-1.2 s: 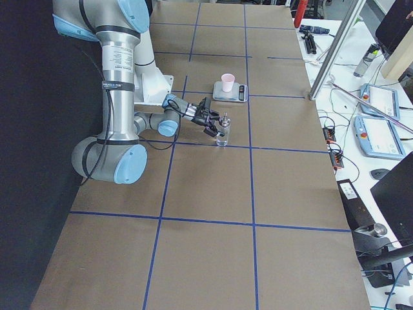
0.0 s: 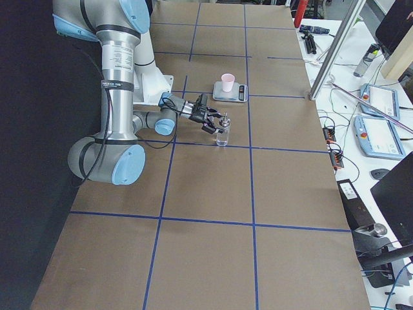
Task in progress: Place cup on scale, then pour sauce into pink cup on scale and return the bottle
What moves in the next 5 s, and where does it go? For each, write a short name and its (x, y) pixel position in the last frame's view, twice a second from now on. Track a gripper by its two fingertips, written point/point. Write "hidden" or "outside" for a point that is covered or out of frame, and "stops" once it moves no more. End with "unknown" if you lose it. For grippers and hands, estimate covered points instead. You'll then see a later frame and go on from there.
black two-finger gripper: (222, 117)/(222, 132) (217, 119)/(217, 134) (213, 121)/(212, 136) (211, 124)/(210, 140) (212, 129)/(211, 145) (221, 148)/(220, 160) (237, 177)/(233, 183) (239, 197)/(237, 203) (241, 218)/(240, 222) (239, 229)/(239, 232) (232, 230)/(232, 233)

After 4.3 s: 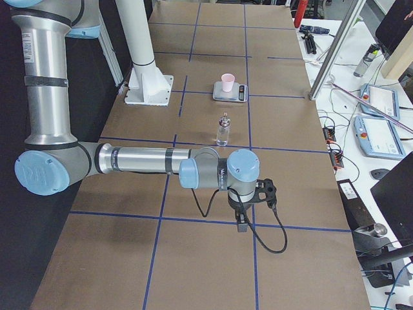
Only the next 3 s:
black two-finger gripper: (242, 229)/(242, 232) (235, 229)/(235, 233) (228, 230)/(228, 233) (223, 231)/(223, 234) stops

